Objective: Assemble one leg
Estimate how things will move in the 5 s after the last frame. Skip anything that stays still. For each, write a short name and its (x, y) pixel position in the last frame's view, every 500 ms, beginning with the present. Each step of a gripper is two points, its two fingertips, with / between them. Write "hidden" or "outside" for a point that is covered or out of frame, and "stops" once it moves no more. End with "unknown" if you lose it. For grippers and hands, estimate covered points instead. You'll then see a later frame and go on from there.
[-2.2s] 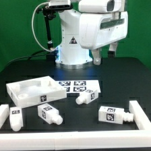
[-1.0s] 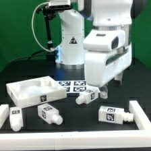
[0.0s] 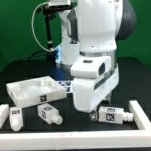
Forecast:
white table leg with tags: (115, 115) (115, 117) (116, 117) (115, 101) (114, 97) (117, 94) (120, 92) (122, 90) stops
gripper: (96, 119)/(105, 108) (98, 116)/(103, 110) (97, 113)/(102, 108) (101, 92)/(108, 89) (101, 90)/(108, 88) (107, 85)/(114, 83) (110, 84)/(117, 82) (111, 84)/(119, 83) (91, 75)/(110, 73) (86, 76)/(106, 74) (79, 90)/(99, 89)

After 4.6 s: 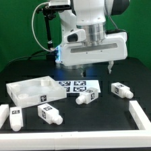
white table leg with tags: (88, 96) (88, 96) (87, 96) (87, 93) (87, 91) (87, 89) stops
gripper: (86, 77)/(106, 74) (78, 94)/(98, 92) (82, 96)/(94, 95) (84, 88)/(92, 88) (83, 88)/(91, 88) (68, 81)/(87, 79) (53, 72)/(73, 70) (36, 75)/(57, 72) (15, 80)/(36, 77) (13, 83)/(34, 80) (3, 92)/(22, 89)

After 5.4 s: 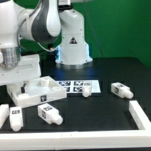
white square tabletop: (36, 92) (36, 91) (42, 86) (66, 88) (90, 101) (98, 109) (102, 113) (104, 115) (106, 117) stops
gripper: (1, 97)/(20, 93) (7, 96)/(14, 94) (12, 87)/(14, 86) (37, 82)/(39, 82) (62, 97)/(64, 97) (63, 98)/(65, 98) (72, 112)/(74, 112) (72, 117)/(74, 117) (65, 112)/(85, 112) (67, 97)/(91, 96) (67, 97)/(91, 97)

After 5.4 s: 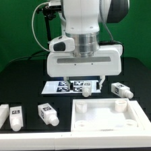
white table leg with tags: (122, 90) (122, 90) (122, 90) (122, 90) (122, 90) (124, 91) (125, 91) (125, 91) (126, 91) stops
gripper: (73, 89)/(96, 89) (76, 86)/(98, 87) (81, 85)/(101, 85) (111, 79)/(131, 78) (114, 80)/(133, 79) (119, 87)/(137, 86) (127, 86)/(129, 86) (130, 87)/(130, 87) (122, 81)/(128, 80) (116, 90)/(135, 89) (119, 94)/(139, 92)

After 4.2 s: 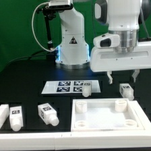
white table leg with tags: (127, 91) (127, 91) (127, 91) (128, 91) (126, 89) (123, 87) (123, 86) (124, 85) (124, 86) stops
gripper: (117, 83)/(129, 82) (119, 93)/(139, 92) (121, 94)/(137, 93) (124, 93)/(133, 93) (125, 91)/(133, 93) (120, 86)/(125, 89) (123, 86)/(125, 90) (121, 85)/(118, 88) (125, 84)/(122, 88) (125, 85)/(122, 89) (127, 81)/(122, 90)

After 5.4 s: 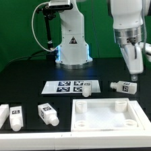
gripper: (131, 71)/(134, 79) (127, 72)/(138, 78) (129, 72)/(149, 74) (124, 76)/(144, 73) (128, 77)/(141, 72) (127, 78)/(135, 73) (130, 79)/(138, 74) (126, 80)/(135, 76) (125, 81)/(135, 78) (122, 83)/(133, 83) (122, 84)/(133, 84)

